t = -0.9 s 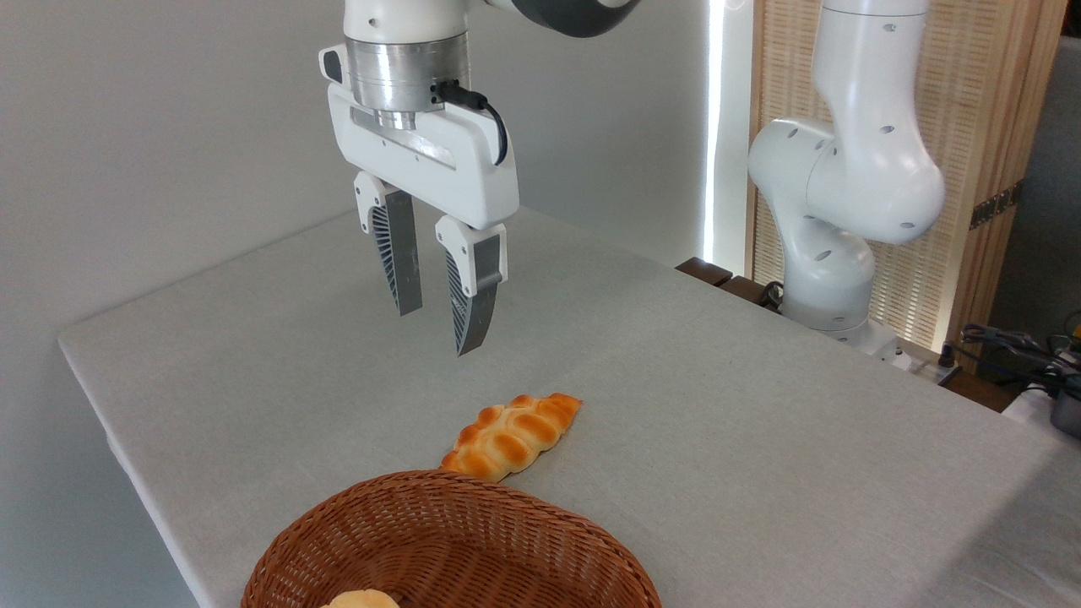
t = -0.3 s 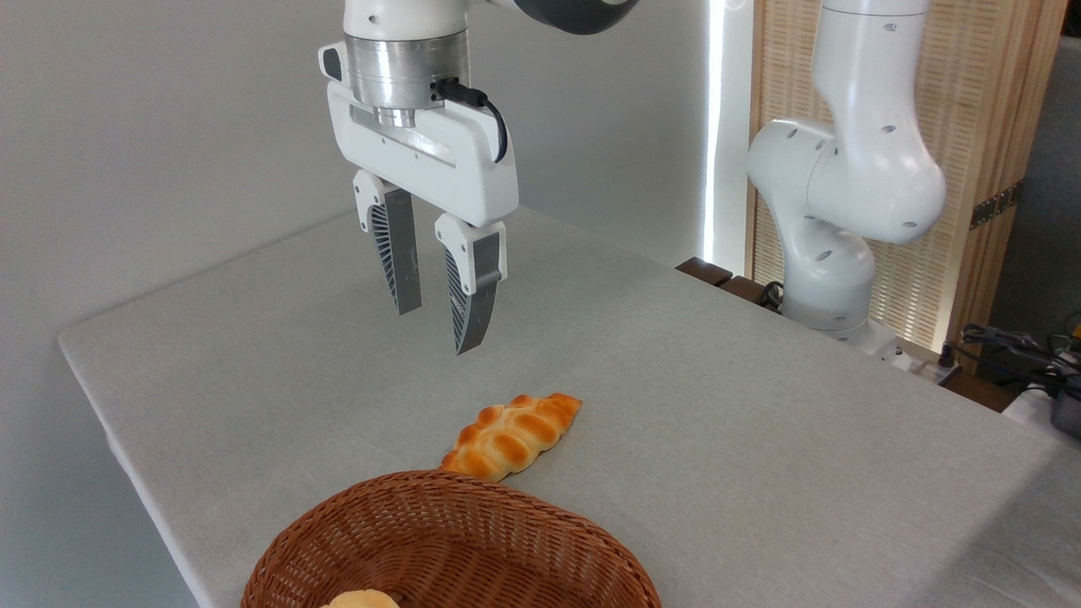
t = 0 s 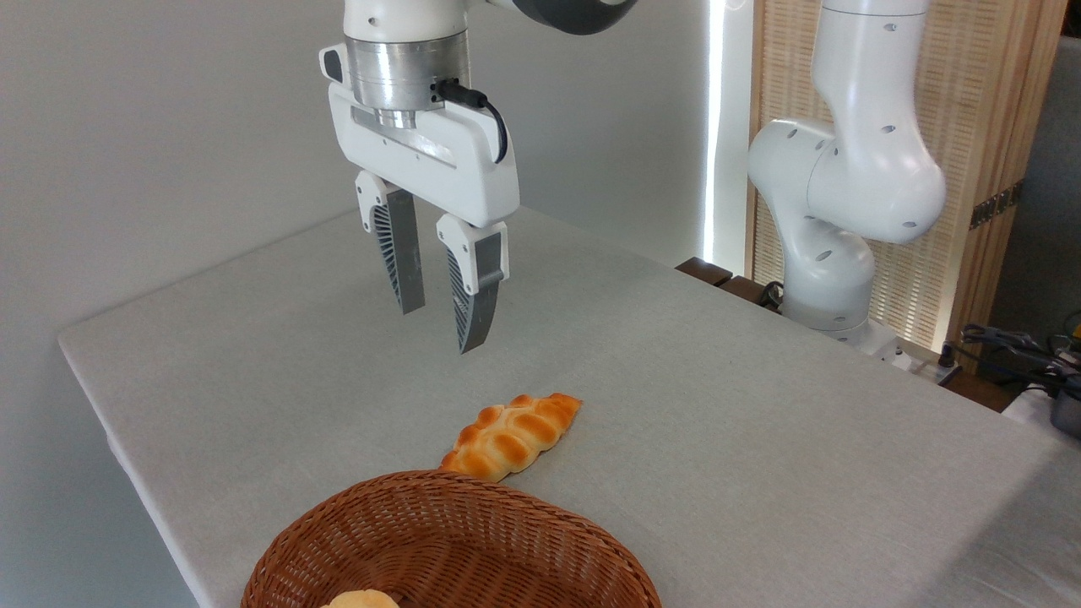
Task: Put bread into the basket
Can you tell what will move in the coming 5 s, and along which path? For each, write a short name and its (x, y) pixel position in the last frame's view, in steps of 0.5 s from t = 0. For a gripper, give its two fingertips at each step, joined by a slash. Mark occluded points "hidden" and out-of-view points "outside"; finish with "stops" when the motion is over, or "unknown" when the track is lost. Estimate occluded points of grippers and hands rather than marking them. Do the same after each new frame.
braided bread loaf: (508, 437) (508, 437) (508, 437) (508, 437) (505, 437) (485, 421) (419, 381) (373, 445) (380, 516) (380, 530) (377, 529)
robot gripper: (414, 311)/(471, 350) (466, 338)/(525, 377) (480, 399)/(534, 439) (481, 415)/(533, 454) (483, 426)/(527, 459) (470, 409)/(502, 434) (411, 369)/(442, 394) (368, 420)/(408, 456) (370, 433)/(427, 487) (371, 380)/(427, 432) (371, 311)/(422, 355)

